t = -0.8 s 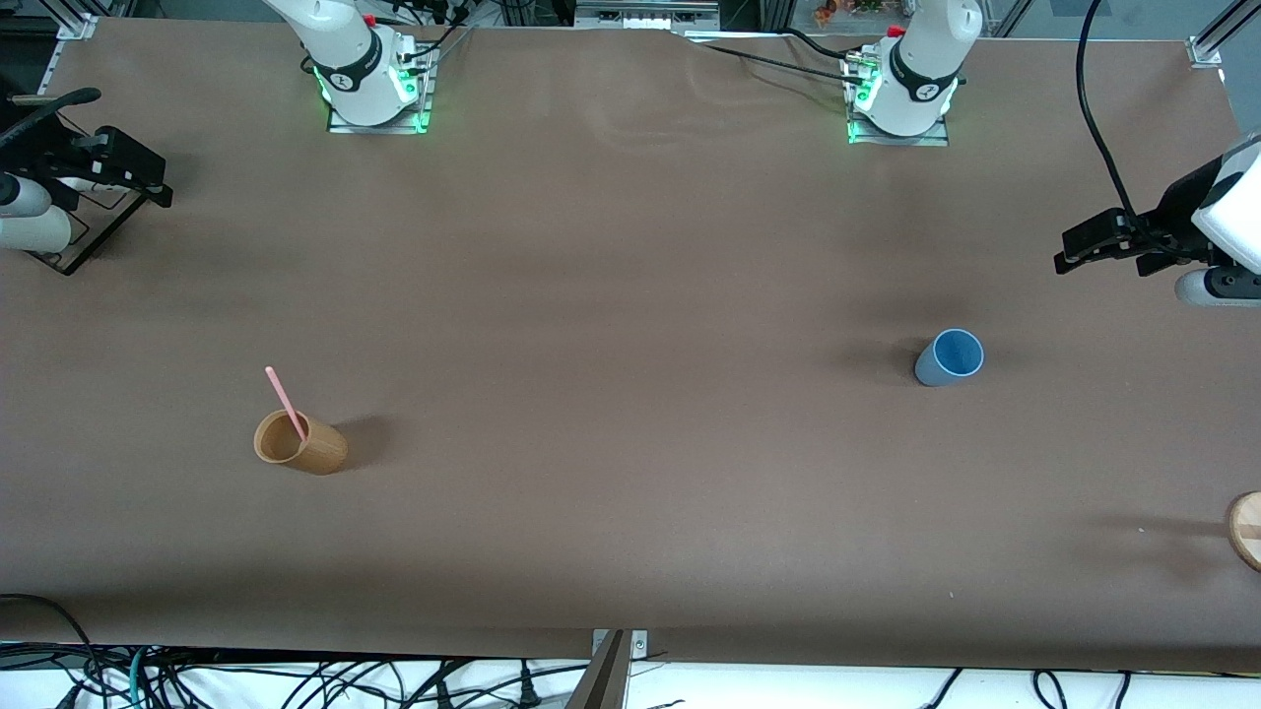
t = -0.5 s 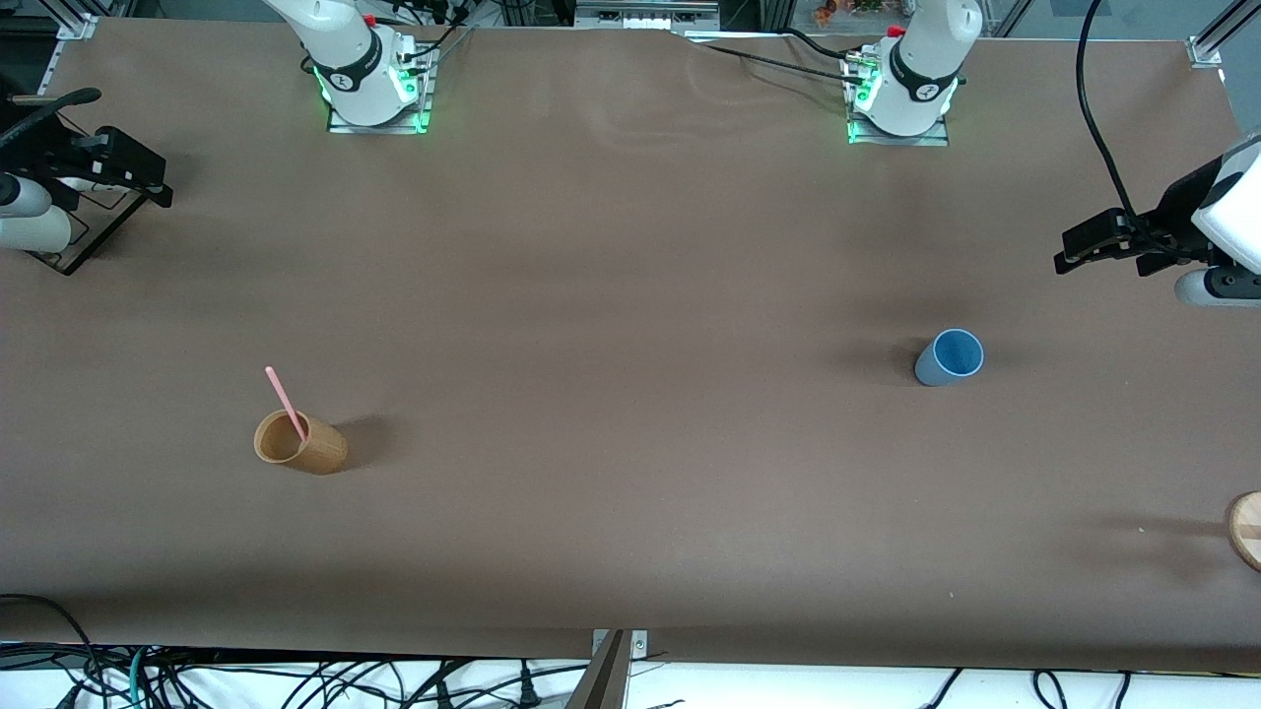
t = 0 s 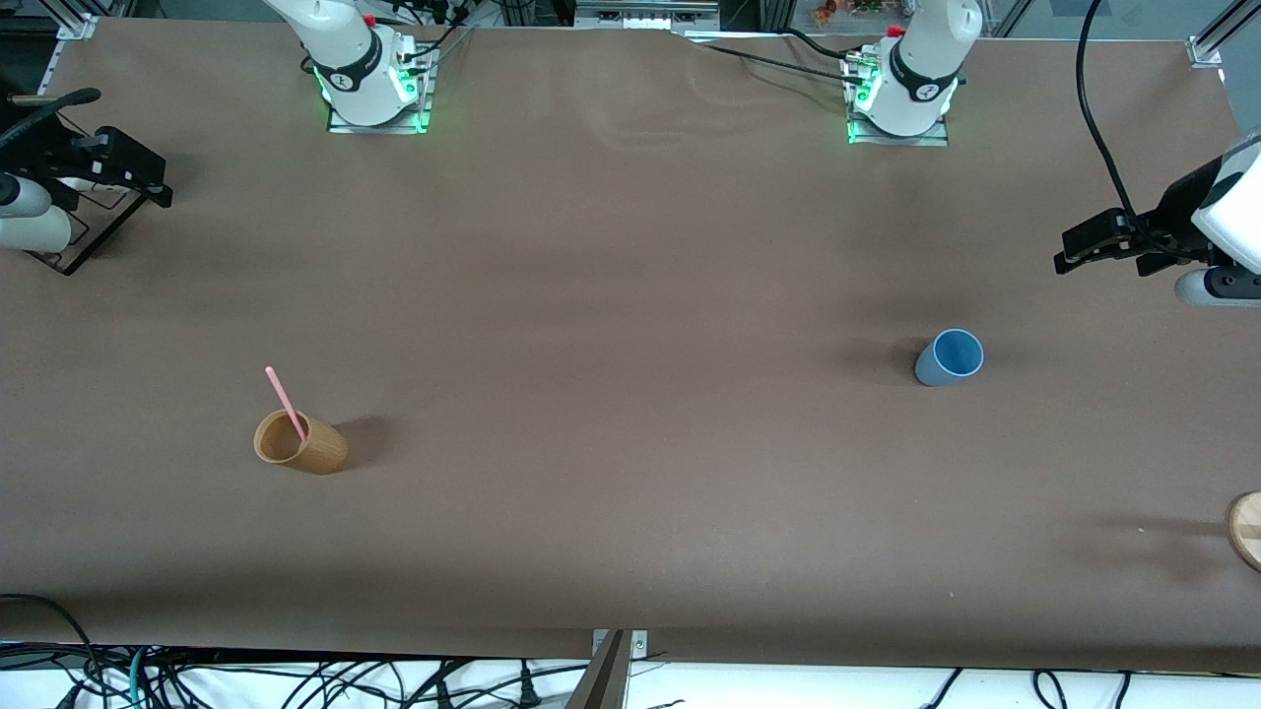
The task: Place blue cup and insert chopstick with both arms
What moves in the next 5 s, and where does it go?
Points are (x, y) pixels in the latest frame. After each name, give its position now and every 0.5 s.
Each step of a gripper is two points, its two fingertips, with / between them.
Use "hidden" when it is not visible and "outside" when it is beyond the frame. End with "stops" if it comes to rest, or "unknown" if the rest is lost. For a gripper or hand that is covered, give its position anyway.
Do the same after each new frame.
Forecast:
blue cup: (950, 356) (950, 356) (950, 356) (950, 356) (950, 356) (950, 356) (950, 356) (950, 356) (950, 356) (921, 364) (830, 360)
robot's left gripper: (1059, 265)/(1135, 267) (1057, 265)/(1133, 267) (1044, 278)/(1118, 281) (1011, 366)/(1078, 366) (989, 399)/(1051, 398) (975, 380)/(1035, 382) (971, 360)/(1026, 360) (959, 356)/(1013, 357) (969, 358)/(991, 359) (972, 361)/(975, 361) (850, 364)/(854, 364)
robot's right gripper: (79, 202)/(165, 200) (70, 200)/(157, 198) (70, 197)/(157, 193) (69, 196)/(156, 192) (78, 202)/(163, 196) (90, 225)/(172, 220) (145, 317)/(218, 313) (204, 392)/(266, 387) (216, 401)/(275, 397) (236, 400)/(289, 397) (260, 399)/(294, 397)

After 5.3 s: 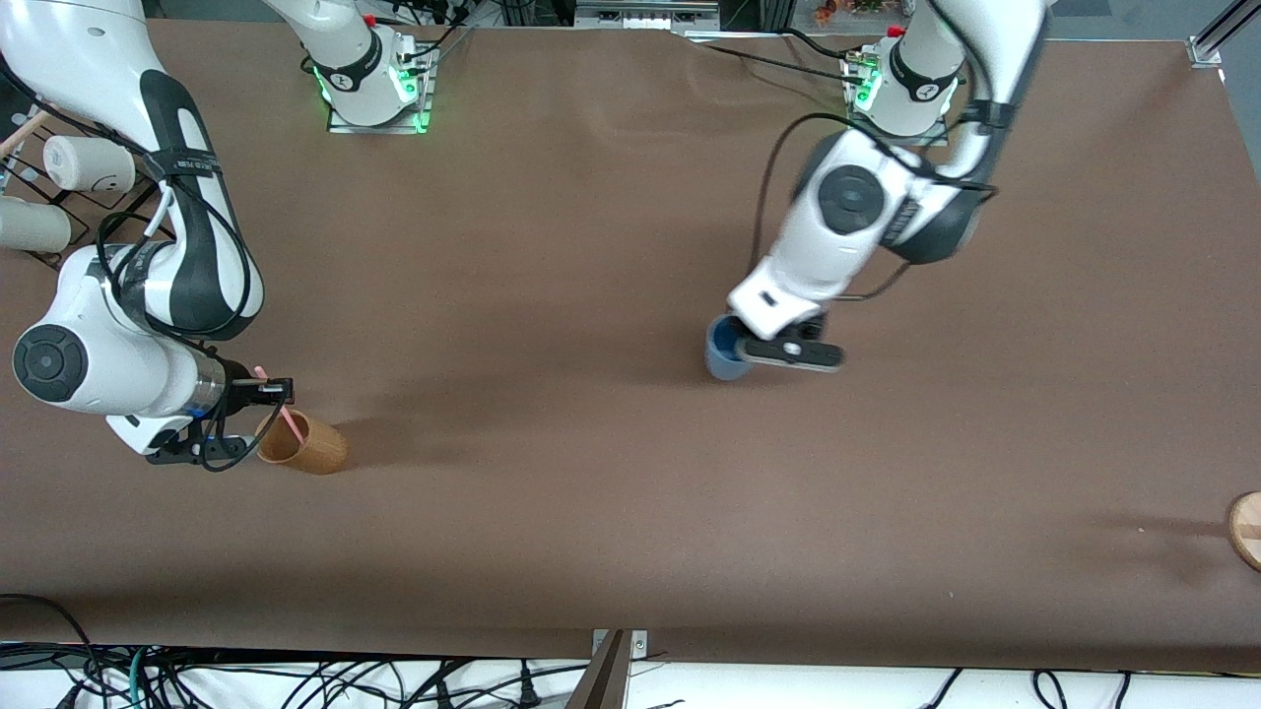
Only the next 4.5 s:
blue cup: (733, 349) (607, 345) stops
pink chopstick: (288, 412) (284, 410) (301, 356) (319, 303) (453, 302) (579, 310) (609, 321) stops
robot's left gripper: (753, 346)/(756, 347) (626, 339)/(629, 339) (620, 346)/(634, 345) (614, 332)/(668, 328) (763, 357)/(831, 358) (969, 332)/(1045, 328) (1044, 297)/(1119, 289) (1086, 263)/(1169, 262) (1078, 254)/(1160, 256) (1072, 253)/(1152, 257)
robot's right gripper: (272, 399)/(288, 397) (277, 395)/(282, 395) (232, 327)/(238, 327) (292, 274)/(298, 274) (449, 280)/(455, 281) (588, 269)/(593, 271) (616, 282)/(621, 284) (586, 300)/(619, 317) (369, 303)/(434, 320) (118, 266)/(199, 257)

